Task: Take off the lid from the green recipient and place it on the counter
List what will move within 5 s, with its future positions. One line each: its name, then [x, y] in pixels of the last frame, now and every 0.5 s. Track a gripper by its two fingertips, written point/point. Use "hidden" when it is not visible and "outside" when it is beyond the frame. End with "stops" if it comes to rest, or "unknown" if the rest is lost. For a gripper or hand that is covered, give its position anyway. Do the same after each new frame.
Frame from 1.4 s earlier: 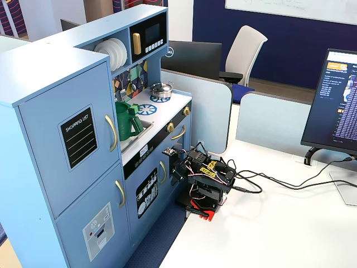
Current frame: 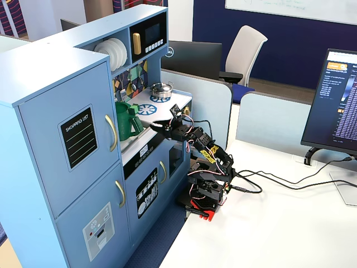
green lid: [123, 108] [123, 108] [123, 108] [123, 108] [123, 108] [123, 107] [123, 103] [135, 95] [150, 99] [155, 109] [155, 112]
black robot gripper: [150, 126]/[152, 122] [138, 122]/[150, 111] [134, 118]/[146, 106] [129, 117]/[140, 106] [125, 116]/[136, 105] [124, 113]/[133, 105] [126, 107]/[133, 101] [140, 98]/[146, 93] [155, 101]/[161, 98] [159, 110]/[165, 107] [158, 113]/[166, 110]

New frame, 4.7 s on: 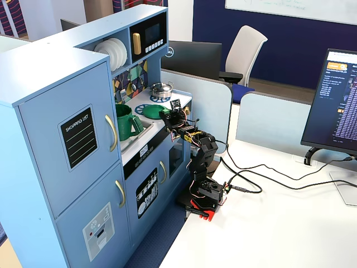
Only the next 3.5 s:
black robot gripper: [160, 112]/[165, 110] [157, 113]/[167, 109] [161, 124]/[169, 120] [166, 135]/[170, 131] [170, 145]/[171, 142] [171, 181]/[170, 178] [173, 186]/[172, 183] [172, 185]/[171, 183]

